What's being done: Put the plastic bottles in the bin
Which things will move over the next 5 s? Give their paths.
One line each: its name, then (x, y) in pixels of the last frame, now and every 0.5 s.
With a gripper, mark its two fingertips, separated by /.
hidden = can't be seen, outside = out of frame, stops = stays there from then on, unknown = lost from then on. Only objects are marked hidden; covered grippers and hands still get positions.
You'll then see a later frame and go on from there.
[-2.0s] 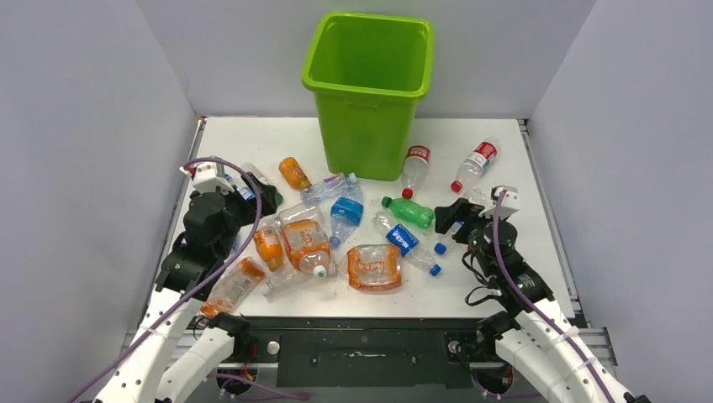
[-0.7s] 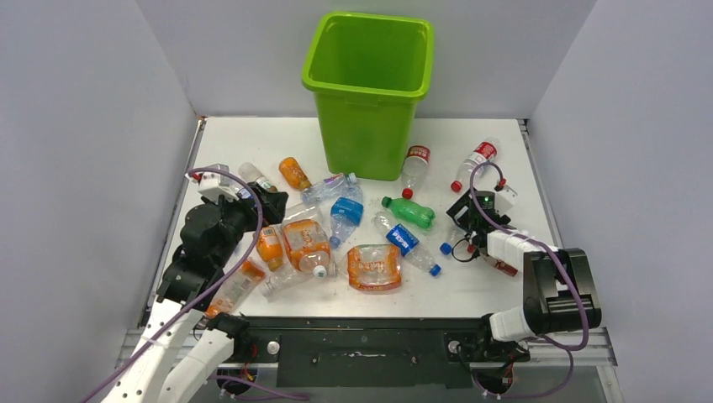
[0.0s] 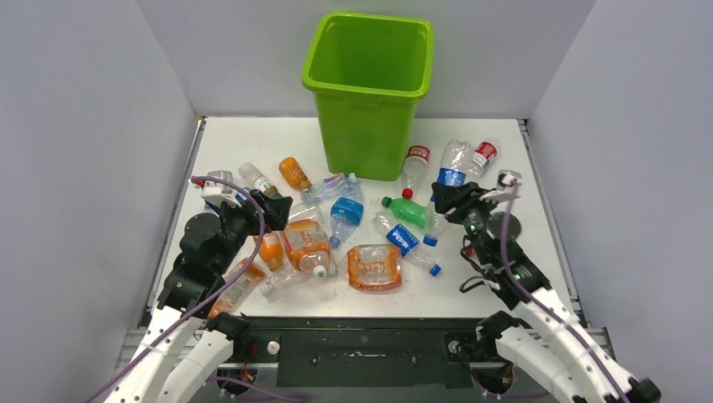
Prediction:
clear blue-label Pepsi bottle: (448, 187) (420, 197) (385, 210) (392, 203) (396, 198) (367, 133) (337, 65) (337, 3) (367, 9) hidden hidden
robot's left gripper: (260, 199)/(290, 197) (339, 208)/(349, 231) (376, 226)/(384, 255) (384, 231)/(391, 260) (389, 247)/(391, 257) (372, 231)/(376, 242) (336, 148)/(349, 156) (338, 43)/(352, 47) (347, 57)/(370, 66) (336, 62)/(378, 81) (291, 182)/(327, 198)
robot's right gripper: (436, 184)/(449, 187) (408, 198)/(414, 190) (374, 217)/(376, 205) (382, 208)/(383, 197) (386, 205)/(387, 194) (391, 213)/(401, 192) (428, 220)/(447, 207) (435, 228)/(461, 224) (441, 225)/(468, 222) (452, 214)/(483, 217) (449, 214)/(484, 226)

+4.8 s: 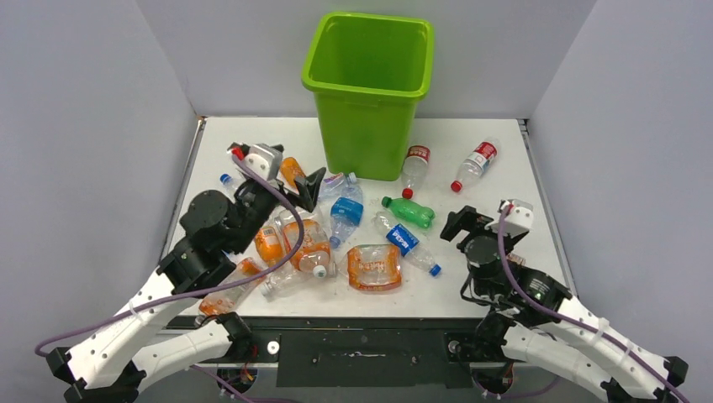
small red-capped bottle: (499, 256) (498, 255) (497, 252) (498, 249) (476, 229) (438, 194) (404, 204) (371, 215) (351, 227) (344, 220) (309, 116)
robot's left gripper: (287, 146)/(327, 167) (293, 198)/(328, 211) (287, 198)/(323, 210) (289, 199)/(325, 211) (288, 199)/(324, 211) (287, 200)/(324, 212) (297, 201)/(327, 222) (329, 207)/(350, 231) (350, 211)/(367, 232) (357, 219)/(365, 231) (301, 105)/(322, 116)
robot's right gripper: (450, 214)/(485, 225) (484, 210)/(510, 233) (482, 234)/(498, 262) (487, 235)/(501, 264) (486, 242)/(494, 255) (424, 209)/(439, 213) (362, 242)/(374, 232) (351, 249)/(361, 234) (347, 262)/(356, 245) (342, 270)/(362, 237) (375, 250)/(400, 226)

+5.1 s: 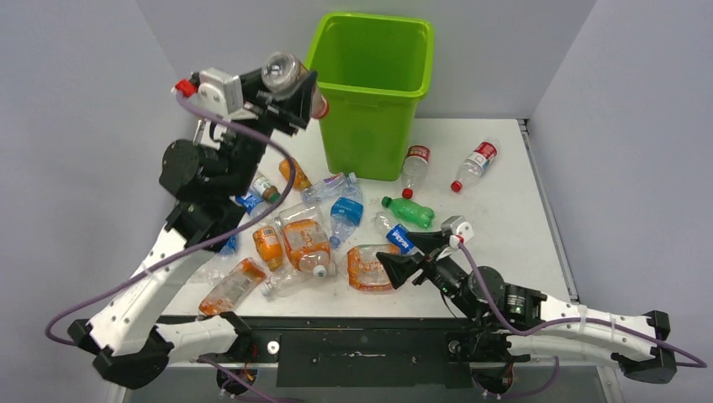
small red-capped bottle: (299, 87) (331, 43) hidden hidden hidden hidden hidden hidden hidden hidden hidden
clear blue-label Pepsi bottle: (405, 242) (405, 242) (405, 242) (405, 242) (405, 242) (404, 240) (405, 239) (407, 220) (409, 197) (403, 189) (397, 187)
green bottle: (409, 210) (409, 210) (409, 210) (409, 210) (409, 210) (409, 210) (412, 210) (425, 204) (435, 197) stops
robot's left gripper: (288, 60)/(312, 68) (323, 19)/(342, 25) (323, 23)/(358, 30) (253, 95)/(293, 105) (278, 185)/(311, 191) (289, 189)/(321, 199) (290, 190)/(322, 201) (289, 191)/(322, 202) (325, 204)/(343, 223) (375, 234)/(381, 258) (384, 238)/(387, 249)
robot's right gripper: (377, 253)/(405, 233) (394, 255)/(426, 248) (403, 252)/(436, 245) (412, 247)/(446, 244) (420, 234)/(450, 240) (400, 251)/(430, 251) (405, 252)/(425, 253) (408, 239)/(412, 239) (403, 220)/(406, 217) (384, 212)/(385, 209) (382, 214)/(383, 211)

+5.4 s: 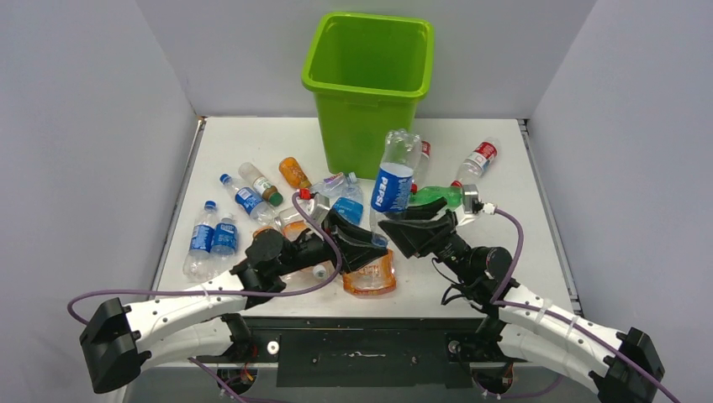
clear blue-label Pepsi bottle: (393, 186) (357, 166) (371, 229) (382, 256) (379, 286) (381, 287) (384, 282) (393, 268) (406, 248) (412, 237) (409, 236)
robot's left gripper: (384, 239)/(386, 247) (325, 200)/(333, 210) (323, 224)/(322, 230) (338, 223)/(335, 227) (345, 236)/(341, 239) (343, 237)/(340, 241) (347, 237)/(344, 241) (353, 227)/(346, 244) (328, 185)/(361, 223) (386, 182)/(400, 195) (400, 188)/(408, 202)
robot's right gripper: (381, 221)/(383, 208) (408, 229)/(424, 204) (409, 219)/(436, 198) (378, 251)/(401, 227) (373, 282)/(386, 253) (374, 287)/(386, 260) (376, 300)/(388, 277) (385, 290)/(392, 278) (398, 260)/(407, 247) (396, 252)/(404, 239) (393, 253)/(401, 241)

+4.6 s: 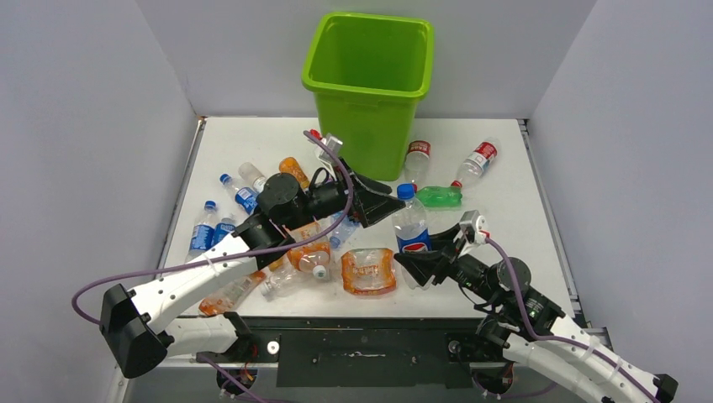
clear blue-label Pepsi bottle: (412, 236) (408, 235) (400, 219) (362, 93) (389, 40) hidden hidden hidden hidden hidden hidden
wide orange-label bottle: (369, 271) (369, 271) (369, 271) (369, 271) (369, 271) (369, 271) (369, 271) (372, 271) (375, 272) (379, 273) (395, 264)
robot's left gripper: (392, 188)/(404, 201) (404, 189)/(411, 200) (408, 188)/(413, 195) (316, 38)/(328, 46) outside/(376, 4) (346, 3)/(385, 25) (286, 152)/(323, 167) (284, 206)/(317, 217) (293, 209)/(324, 221) (300, 212)/(330, 224) (308, 218)/(337, 229)
robot's right gripper: (395, 253)/(404, 240) (392, 253)/(400, 240) (386, 261)/(403, 236) (410, 252)/(428, 226) (413, 248)/(434, 232) (414, 239)/(440, 229) (430, 217)/(461, 228) (395, 232)/(421, 235) (377, 258)/(401, 254) (398, 260)/(403, 260) (423, 253)/(427, 255)

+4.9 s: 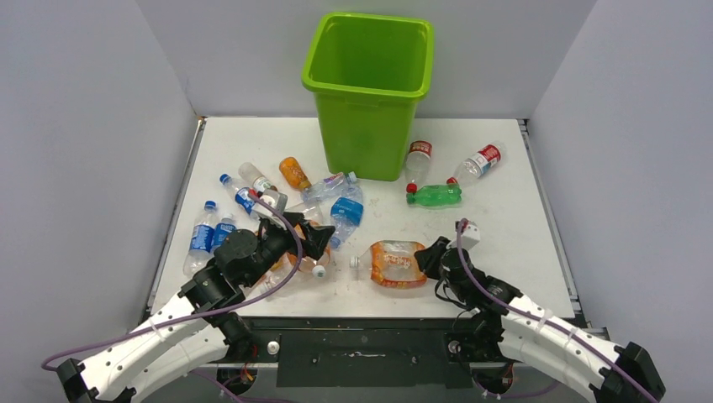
wide orange-label bottle: (393, 264) (404, 263) (405, 263) (405, 264) (404, 263) (403, 263) (402, 263) (401, 262) (399, 262) (399, 248) (398, 237)
robot's left gripper: (304, 214)/(333, 226) (331, 237)/(357, 245) (348, 257)/(372, 266) (372, 270)/(394, 282) (379, 274)/(392, 279) (372, 265)/(387, 268) (368, 245)/(395, 251) (372, 256)/(396, 261) (377, 257)/(398, 261) (373, 249)/(399, 253) (337, 201)/(360, 206)
robot's right gripper: (417, 254)/(422, 256) (424, 252)/(443, 269) (423, 231)/(452, 244) (418, 241)/(439, 249) (419, 254)/(437, 264) (416, 260)/(442, 271) (421, 242)/(445, 255) (408, 250)/(429, 259) (408, 261)/(417, 265) (410, 261)/(414, 262) (413, 244)/(417, 240)

